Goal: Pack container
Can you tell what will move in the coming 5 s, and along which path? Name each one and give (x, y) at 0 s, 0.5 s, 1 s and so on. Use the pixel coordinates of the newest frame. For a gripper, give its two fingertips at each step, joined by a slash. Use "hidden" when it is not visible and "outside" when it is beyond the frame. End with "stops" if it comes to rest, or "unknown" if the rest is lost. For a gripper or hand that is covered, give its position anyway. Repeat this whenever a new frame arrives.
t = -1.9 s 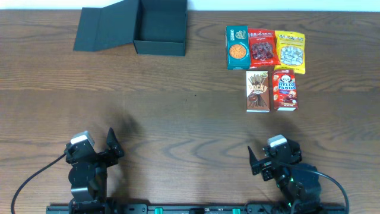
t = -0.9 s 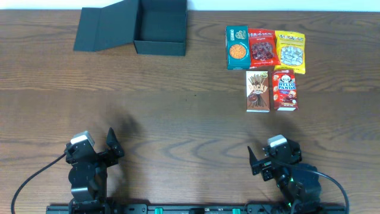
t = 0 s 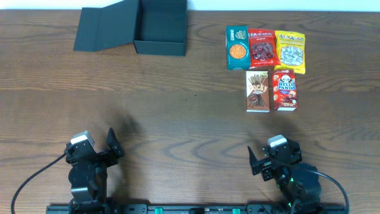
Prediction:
robot's left gripper: (83, 139)/(111, 129) (83, 139)/(111, 129) (83, 139)/(111, 129) (83, 139)/(111, 129) (83, 139)/(111, 129) (83, 139)/(111, 129) (86, 138)/(112, 128) (95, 129)/(118, 121) (102, 96)/(127, 91) (123, 33)/(148, 34) (160, 27)/(182, 29)
robot's right gripper: (249, 147)/(278, 136) (249, 147)/(278, 135) (238, 141)/(257, 125) (236, 107)/(259, 105) (230, 48)/(256, 48) (233, 35)/(258, 34) (232, 33)/(257, 31) (230, 39)/(255, 37) (230, 39)/(254, 37) (230, 43)/(254, 41) (232, 46)/(256, 43)

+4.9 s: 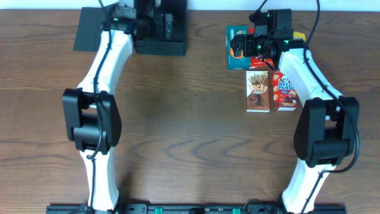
dark green box with hinged lid: (135, 27) (135, 27) (135, 27) (135, 28) (135, 29) (137, 32) (147, 39) (161, 47) (181, 59) (199, 70) (197, 70)
yellow candy bag: (290, 52) (290, 52) (290, 52) (290, 52) (290, 52) (290, 52) (290, 52) (290, 52) (294, 53) (299, 55) (299, 55)
robot's left gripper: (155, 25)/(178, 27) (155, 32)/(179, 27) (148, 47)/(166, 34) (149, 53)/(164, 40) (152, 50)/(161, 42) (151, 59)/(156, 56) (146, 66)/(151, 65) (148, 70)/(151, 70) (159, 78)/(162, 79) (164, 82)/(170, 86) (161, 82)/(162, 82)
robot's right gripper: (232, 44)/(256, 41) (232, 46)/(257, 44) (233, 49)/(257, 47) (233, 49)/(257, 47) (233, 48)/(257, 46) (248, 46)/(273, 45) (262, 44)/(286, 46) (261, 44)/(286, 46) (261, 46)/(285, 48) (260, 49)/(284, 51) (260, 50)/(284, 52)

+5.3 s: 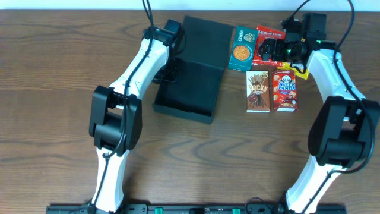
teal cookie box: (243, 49) (243, 49) (243, 49) (243, 49) (243, 49) (243, 49) (243, 49) (243, 49) (243, 49) (243, 43) (244, 32)
robot's left gripper: (161, 83)/(162, 83) (160, 87)/(161, 87) (149, 83)/(173, 83) (132, 56)/(158, 49) (121, 50)/(146, 42) (121, 50)/(147, 42) (121, 48)/(147, 41) (121, 47)/(147, 41) (121, 47)/(147, 40) (121, 47)/(147, 40) (105, 47)/(130, 38)
robot's right gripper: (259, 50)/(283, 52) (259, 50)/(282, 52) (245, 48)/(269, 48) (235, 46)/(260, 47) (233, 46)/(257, 49) (226, 46)/(250, 49) (228, 40)/(253, 44) (229, 45)/(254, 49) (231, 49)/(256, 53) (234, 50)/(251, 53) (235, 33)/(252, 37)

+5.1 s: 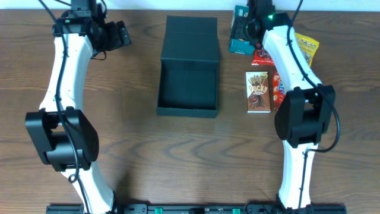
teal cookie box: (244, 30) (222, 50) (200, 69) (193, 74) (189, 77) (184, 80) (174, 89) (169, 94) (169, 94) (170, 93) (172, 92)
robot's right gripper: (234, 29)/(251, 32) (198, 57)/(215, 57) (187, 73)/(204, 72) (181, 80)/(198, 79) (179, 87)/(198, 85) (175, 80)/(192, 82) (160, 90)/(184, 92) (161, 90)/(191, 90) (174, 90)/(174, 90) (197, 91)/(197, 91) (210, 74)/(210, 74)

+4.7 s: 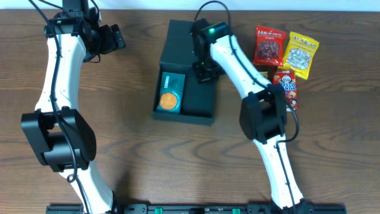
brown Pocky box: (258, 92) (258, 92) (258, 92) (258, 92) (258, 92) (258, 92) (258, 92) (258, 92) (257, 93) (255, 91) (246, 63)
robot's left gripper: (98, 51)/(123, 42) (100, 51)/(124, 42) (117, 50)/(142, 44) (120, 50)/(145, 44) (118, 49)/(144, 43) (117, 45)/(143, 39) stops
robot's right gripper: (207, 82)/(207, 82) (208, 76)/(208, 76) (233, 32)/(233, 32) (254, 57)/(280, 55) (259, 73)/(284, 74) (242, 93)/(268, 88) (243, 90)/(269, 88) (244, 90)/(271, 89) (245, 92)/(266, 91) (243, 90)/(261, 90) (231, 63)/(249, 62)

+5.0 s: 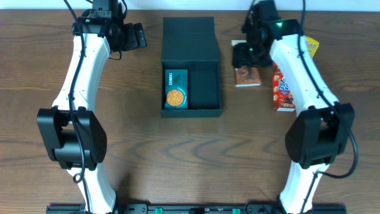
brown Pocky box: (246, 63) (222, 72) (204, 80) (203, 86) (202, 91) stops
red Hello Panda box: (285, 90) (285, 90) (285, 90) hidden hidden (285, 90) (285, 90) (285, 90) (280, 87) (244, 70) (204, 67)
robot's left gripper: (116, 45)/(142, 39) (102, 45)/(128, 38) (96, 45)/(122, 38) (96, 45)/(123, 38) (96, 45)/(123, 38) (96, 47)/(123, 40) (97, 47)/(123, 40) (99, 47)/(125, 40) (99, 46)/(125, 39) (98, 46)/(125, 39) (77, 50)/(103, 40)
robot's right gripper: (231, 63)/(249, 62) (198, 71)/(217, 70) (191, 80)/(210, 82) (189, 81)/(217, 82) (227, 40)/(257, 42) (280, 53)/(310, 59) (272, 87)/(299, 91) (273, 86)/(294, 88) (272, 86)/(287, 87) (241, 53)/(257, 51) (187, 65)/(203, 64)

